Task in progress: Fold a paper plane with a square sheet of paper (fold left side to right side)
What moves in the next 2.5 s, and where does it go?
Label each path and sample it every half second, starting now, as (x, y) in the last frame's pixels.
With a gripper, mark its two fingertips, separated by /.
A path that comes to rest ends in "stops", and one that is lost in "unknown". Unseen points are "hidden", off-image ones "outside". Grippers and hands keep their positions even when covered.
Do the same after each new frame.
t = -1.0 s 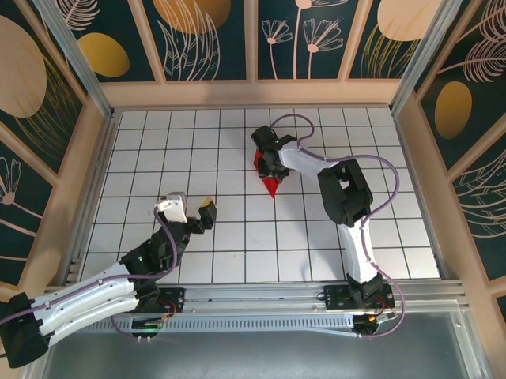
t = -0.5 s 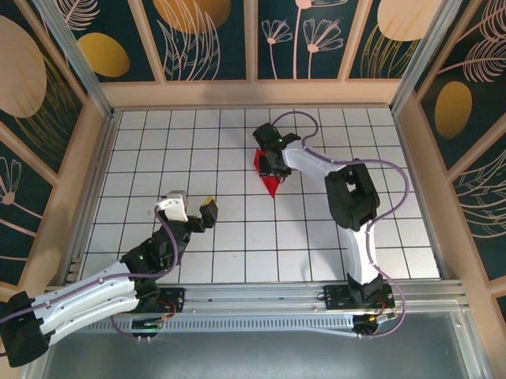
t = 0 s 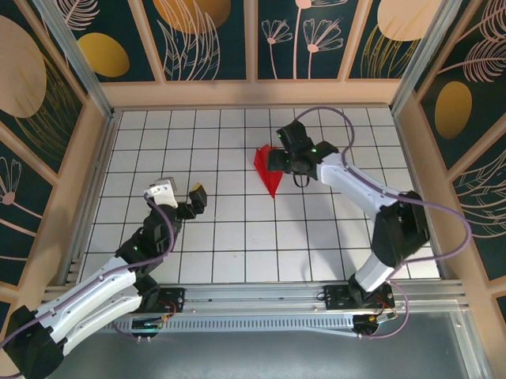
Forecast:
robot's left gripper: (168, 189)/(197, 185) (171, 173)/(202, 171) (139, 177)/(169, 169) (134, 190)/(163, 183) (137, 176)/(166, 171) (137, 175)/(166, 172)
robot's right gripper: (273, 163)/(294, 164) (307, 159)/(335, 167) (351, 175)/(375, 187) (347, 176)/(373, 184) (342, 171)/(368, 176) (342, 170)/(369, 175)

